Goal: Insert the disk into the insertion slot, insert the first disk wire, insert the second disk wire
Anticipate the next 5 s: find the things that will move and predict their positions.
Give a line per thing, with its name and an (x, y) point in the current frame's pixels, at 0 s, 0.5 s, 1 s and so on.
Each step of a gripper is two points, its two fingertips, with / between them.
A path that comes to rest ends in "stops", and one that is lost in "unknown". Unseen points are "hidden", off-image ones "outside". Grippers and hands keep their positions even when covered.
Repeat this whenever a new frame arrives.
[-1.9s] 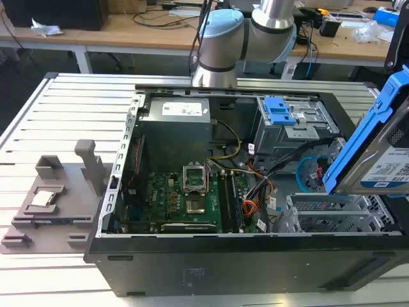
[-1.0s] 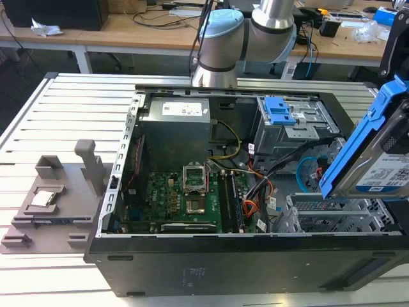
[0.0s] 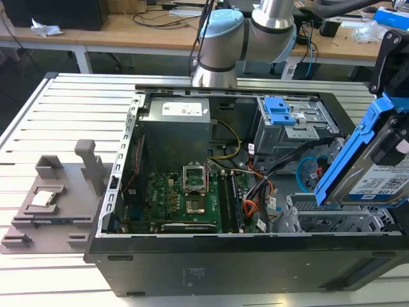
hard disk in blue caddy: (390, 155) (388, 159) (385, 162) (383, 165) (381, 166) (378, 167) (375, 162) (371, 159) (368, 158) (365, 159) (362, 160)
gripper: (370, 139)/(383, 158) (367, 142)/(380, 161) (365, 145)/(377, 164) (362, 149)/(374, 167) (359, 151)/(370, 170) (356, 152)/(368, 171) (354, 150)/(365, 168) (348, 143)/(358, 160) (345, 143)/(355, 160) (343, 145)/(353, 162) (341, 148)/(350, 165)

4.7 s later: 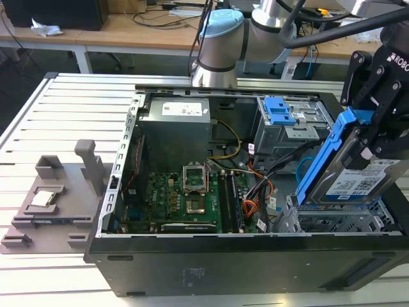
hard disk in blue caddy: (364, 160) (361, 161) (358, 161) (355, 162) (355, 163) (354, 164) (353, 165) (353, 166) (354, 166) stops
gripper: (342, 146)/(351, 163) (340, 149)/(349, 166) (338, 152)/(347, 169) (335, 149)/(343, 166) (333, 148)/(342, 164) (334, 151)/(343, 167) (332, 154)/(341, 170) (331, 156)/(340, 172) (334, 156)/(342, 172) (336, 154)/(345, 170) (338, 154)/(347, 170)

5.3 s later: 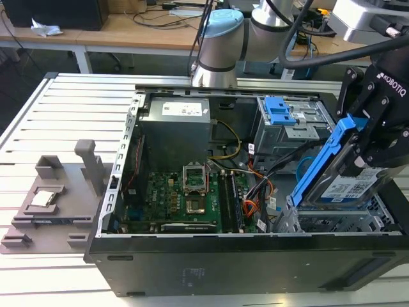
hard disk in blue caddy: (357, 166) (357, 164) (359, 162) (359, 162) (360, 163) (360, 164) (356, 169) (352, 175) (348, 180) (339, 192) (330, 204)
gripper: (337, 155)/(346, 171) (335, 157)/(344, 173) (339, 151)/(348, 167) (339, 151)/(348, 167) (342, 152)/(351, 168) (341, 154)/(350, 170) (339, 158)/(347, 174) (335, 163)/(343, 179) (332, 169)/(339, 184) (329, 173)/(336, 189) (328, 174)/(335, 190)

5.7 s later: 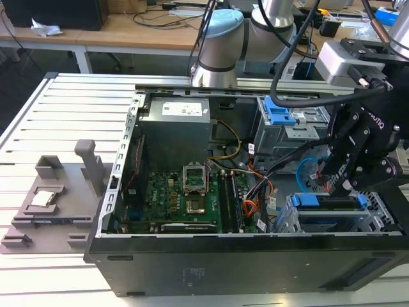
gripper: (327, 172)/(337, 192) (328, 174)/(335, 190) (331, 182)/(331, 182) (331, 182)/(331, 182) (333, 181)/(333, 181) (341, 178)/(341, 179) (342, 180)/(343, 180) (341, 185)/(341, 185) stops

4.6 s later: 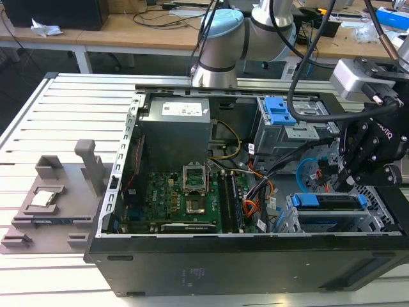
gripper: (340, 186)/(340, 187) (340, 186)/(340, 187) (337, 179)/(344, 194) (337, 179)/(344, 194) (339, 174)/(347, 189) (340, 170)/(348, 185) (340, 169)/(348, 184) (338, 165)/(345, 179) (334, 157)/(341, 170) (332, 158)/(339, 171) (330, 161)/(337, 174)

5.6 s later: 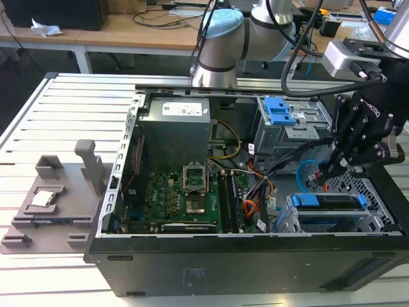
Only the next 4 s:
multicoloured disk power wire with black plug: (319, 177) (318, 177) (319, 178) (322, 180) (325, 183) (327, 185) (328, 188) stops
gripper: (330, 162)/(336, 174) (332, 167)/(334, 170) (332, 167)/(334, 170) (336, 173)/(337, 176) (339, 179)/(340, 182) (341, 183)/(343, 187) (343, 188)/(345, 192) (343, 191)/(345, 194) (341, 192)/(343, 195)

